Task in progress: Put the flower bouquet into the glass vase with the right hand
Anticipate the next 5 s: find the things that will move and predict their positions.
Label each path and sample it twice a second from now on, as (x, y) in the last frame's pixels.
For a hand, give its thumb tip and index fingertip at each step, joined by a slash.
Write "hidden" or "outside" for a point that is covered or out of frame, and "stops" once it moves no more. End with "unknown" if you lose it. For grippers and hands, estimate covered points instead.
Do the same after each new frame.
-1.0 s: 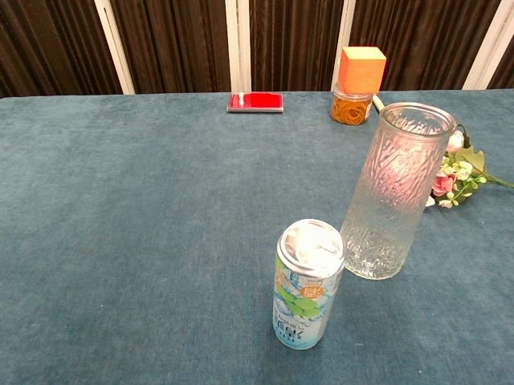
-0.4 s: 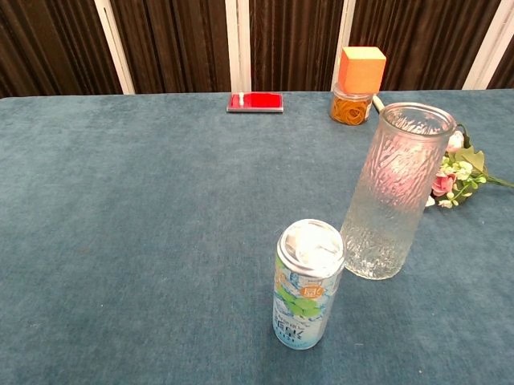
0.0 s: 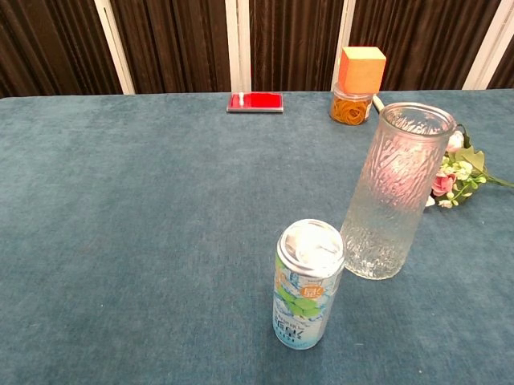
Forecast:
pink flower bouquet: (444, 168) (444, 168) (444, 168) (444, 168) (443, 168) (442, 168) (439, 131) (450, 52) (474, 18) (463, 16) (453, 29)
right five-fingered robot hand: outside outside (484, 186)/(455, 111) (441, 189)/(416, 130) (430, 197)/(408, 145) (429, 185)/(415, 150) (418, 140)/(418, 110) (419, 79)/(424, 42) outside outside outside

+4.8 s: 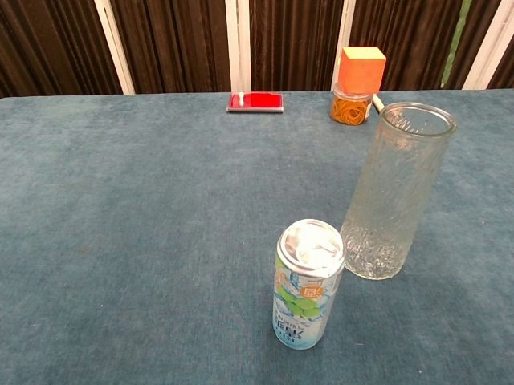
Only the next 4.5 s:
pink flower bouquet: (460, 24) (444, 34) (448, 36) (456, 38) (447, 55) (431, 73) (414, 83) stops
right five-fingered robot hand: outside outside outside outside outside (424, 15)/(455, 6) (453, 41)/(478, 12) outside outside outside

